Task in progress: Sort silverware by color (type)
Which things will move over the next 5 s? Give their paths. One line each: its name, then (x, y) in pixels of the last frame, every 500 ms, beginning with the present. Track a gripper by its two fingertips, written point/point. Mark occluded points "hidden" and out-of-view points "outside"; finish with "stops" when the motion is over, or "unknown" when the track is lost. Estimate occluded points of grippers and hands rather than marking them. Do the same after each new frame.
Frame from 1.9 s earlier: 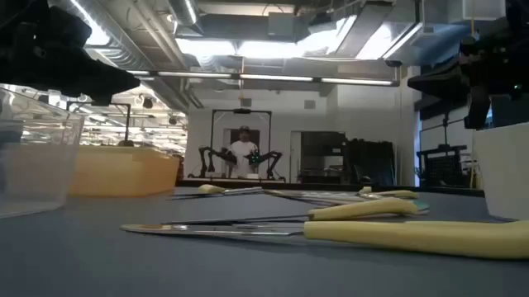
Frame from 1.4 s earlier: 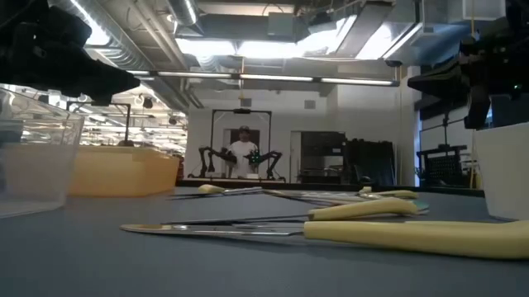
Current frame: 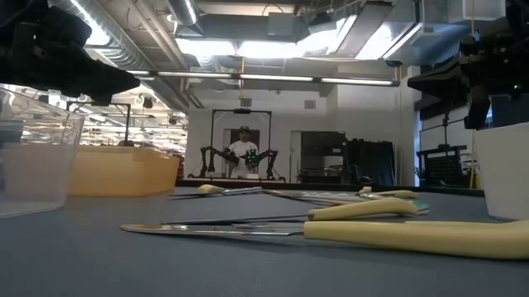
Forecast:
robot's right gripper: (408, 83)/(408, 83) (408, 83)/(408, 83) (409, 83)/(409, 83) (414, 79)/(413, 79) (416, 72)/(408, 88) (422, 37)/(410, 61) (417, 30)/(411, 50) (404, 81)/(401, 84) (413, 149)/(402, 142) (416, 187)/(401, 179) (410, 200)/(394, 192)

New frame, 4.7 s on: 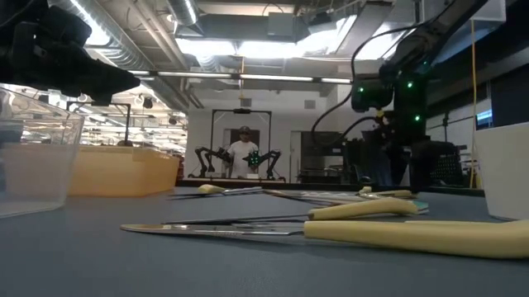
yellow-handled fork: (374, 196) (374, 196) (374, 196) (374, 196) (376, 196) (376, 196) (376, 190) (367, 173) (343, 140) (310, 111) (276, 78)
robot's left gripper: (139, 83)/(134, 79) (139, 83)/(134, 79) (139, 83)/(134, 79) (139, 83)/(134, 79) (139, 83)/(134, 79) (139, 83)/(134, 79) (139, 83)/(134, 79) (139, 83)/(134, 79) (139, 83)/(134, 79) (145, 55)/(142, 47) (153, 60)/(151, 50)
robot's right gripper: (413, 194)/(396, 186) (409, 201)/(393, 193) (410, 201)/(394, 194) (409, 201)/(399, 197) (406, 200)/(401, 198) (405, 199)/(402, 198) (408, 188)/(405, 186) (411, 165)/(407, 164) (388, 136)/(384, 135) (351, 115)/(347, 114) (306, 88)/(302, 84)

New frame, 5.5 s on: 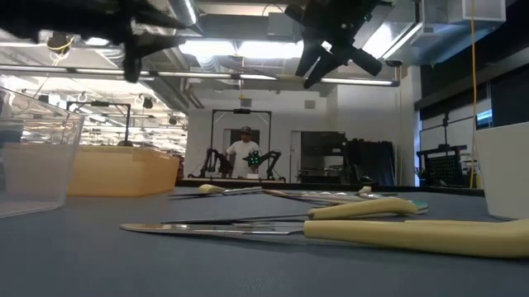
yellow-handled fork: (268, 76) (268, 75) (268, 73) (263, 71) (254, 69) (250, 73) (249, 79) (248, 85) (247, 94) (220, 93) (165, 92)
robot's left gripper: (191, 39)/(192, 28) (254, 56)/(257, 46) (281, 78)/(284, 69) (283, 80)/(286, 70) (283, 79)/(286, 70) (283, 79)/(284, 76) (282, 81)/(283, 78) (280, 85)/(281, 82) (272, 97)/(273, 95) (248, 96)/(249, 95) (180, 94)/(182, 93)
robot's right gripper: (303, 85)/(299, 82) (304, 86)/(300, 82) (303, 86)/(299, 83) (300, 84)/(296, 80) (292, 78)/(288, 74) (292, 78)/(288, 74) (292, 78)/(288, 73) (297, 82)/(285, 69) (311, 90)/(299, 78) (330, 93)/(317, 85) (328, 91)/(313, 84)

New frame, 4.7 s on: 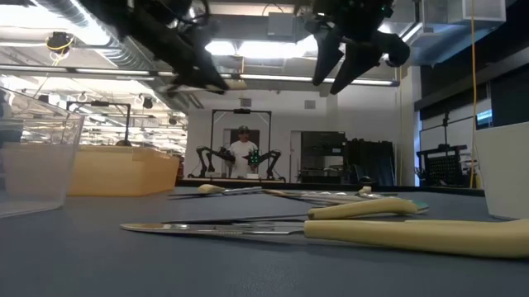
yellow-handled fork: (204, 87) (139, 94) hidden hidden hidden hidden hidden hidden hidden hidden hidden
robot's left gripper: (222, 91)/(223, 90) (156, 104)/(158, 103) (135, 149)/(137, 148) (125, 175)/(127, 175) (125, 175)/(127, 175) (123, 175)/(129, 175) (122, 175)/(131, 174) (128, 170)/(136, 168) (143, 142)/(150, 137) (183, 84)/(187, 75) (202, 80)/(209, 74)

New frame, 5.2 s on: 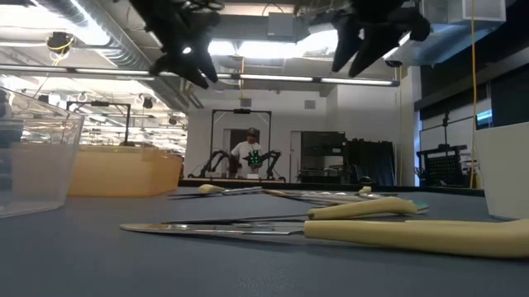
grey-blue-handled knife: (217, 194) (217, 194) (217, 194) (217, 194) (217, 194) (217, 194) (212, 193) (213, 184) (217, 170) (214, 105) (178, 51)
yellow-handled knife: (226, 190) (226, 190) (226, 190) (226, 190) (226, 190) (226, 190) (220, 189) (216, 189) stops
robot's left gripper: (210, 89)/(217, 85) (233, 116)/(241, 114) (239, 145)/(247, 145) (247, 167)/(255, 167) (244, 190)/(252, 191) (244, 190)/(252, 191) (246, 191)/(249, 191) (253, 190)/(255, 190) (257, 172)/(259, 171) (264, 99)/(266, 97) (244, 51)/(246, 48)
robot's right gripper: (350, 76)/(335, 72) (373, 59)/(358, 59) (376, 64)/(364, 66) stops

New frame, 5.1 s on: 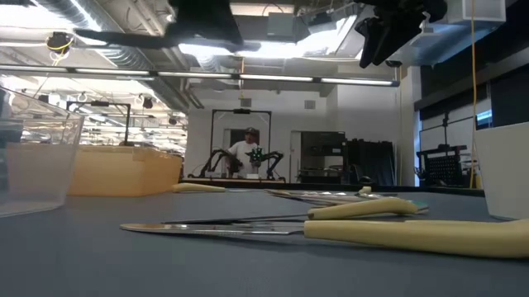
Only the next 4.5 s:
grey-blue-handled knife: (169, 41) (106, 3) (66, 17) (41, 50) (29, 74) (17, 98) (12, 121) stops
robot's left gripper: (235, 48)/(237, 45) (174, 16)/(177, 12) (133, 33)/(136, 30) (100, 54)/(103, 51) (67, 94)/(69, 92) (43, 107)/(47, 104) (40, 109)/(44, 105) (32, 108)/(36, 105) (44, 69)/(47, 63) (134, 57)/(137, 53)
robot's right gripper: (373, 64)/(362, 67) (374, 64)/(362, 67) (373, 64)/(362, 67) (373, 64)/(362, 67) (373, 64)/(362, 67) (373, 64)/(362, 67) (373, 64)/(362, 67) (373, 64)/(362, 67) (373, 64)/(360, 66) (379, 49)/(363, 57)

